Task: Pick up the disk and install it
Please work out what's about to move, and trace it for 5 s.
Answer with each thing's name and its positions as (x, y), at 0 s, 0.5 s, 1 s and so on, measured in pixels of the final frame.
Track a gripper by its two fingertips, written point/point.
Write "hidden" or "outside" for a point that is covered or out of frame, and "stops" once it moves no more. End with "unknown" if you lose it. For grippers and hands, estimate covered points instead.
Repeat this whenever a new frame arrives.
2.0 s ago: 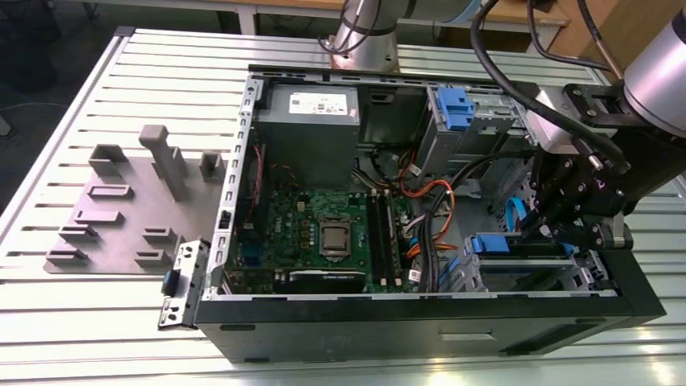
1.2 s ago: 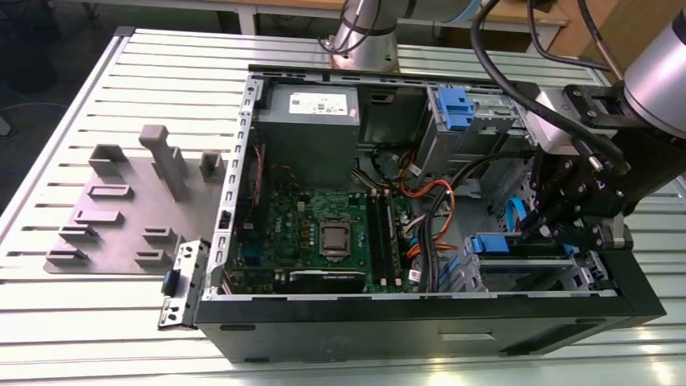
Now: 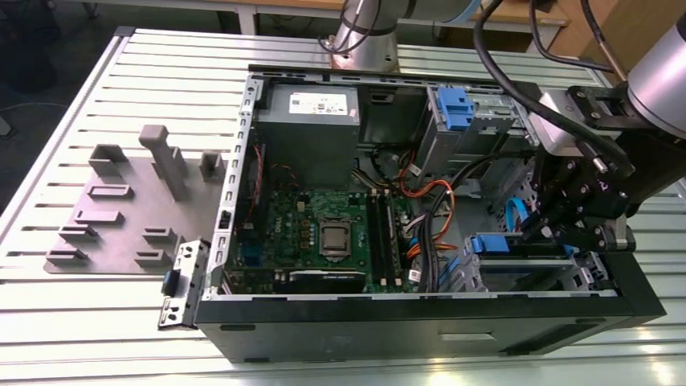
black robot gripper: (520, 229)/(525, 237) (519, 230)/(524, 238) (518, 231)/(523, 239) (517, 232)/(522, 240) (517, 233)/(522, 240) (517, 231)/(523, 241) (519, 226)/(524, 243) (523, 220)/(529, 240) (529, 218)/(535, 238) (535, 219)/(541, 239) (536, 218)/(543, 239)

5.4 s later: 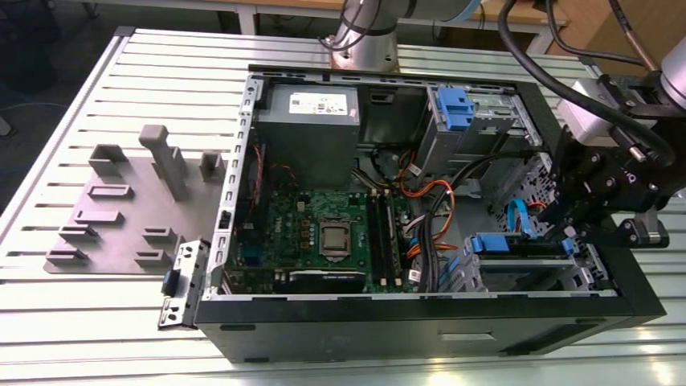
black robot gripper: (537, 218)/(543, 238) (539, 215)/(546, 235) (542, 213)/(548, 232) (544, 210)/(550, 229) (547, 208)/(552, 225) (548, 208)/(553, 224) (550, 210)/(553, 224) (551, 212)/(553, 224) (551, 212)/(553, 224) (546, 213)/(549, 225) (538, 214)/(541, 225)

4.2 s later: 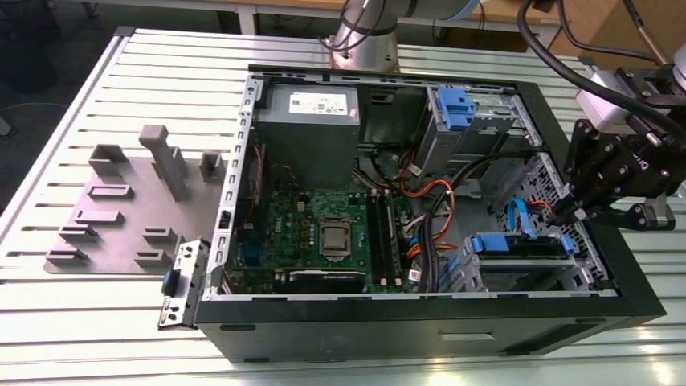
black robot gripper: (551, 212)/(553, 224) (543, 214)/(546, 225) (539, 215)/(542, 226) (540, 217)/(543, 227) (542, 221)/(545, 231) (542, 225)/(546, 235) (542, 228)/(545, 237) stops

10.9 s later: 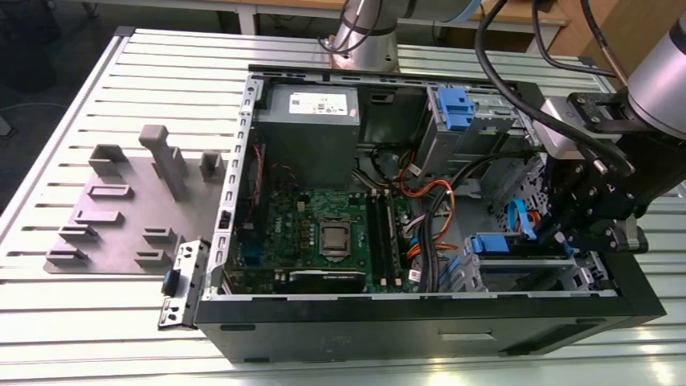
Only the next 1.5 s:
black robot gripper: (533, 235)/(536, 244) (536, 230)/(539, 240) (539, 226)/(542, 236) (541, 222)/(544, 233)

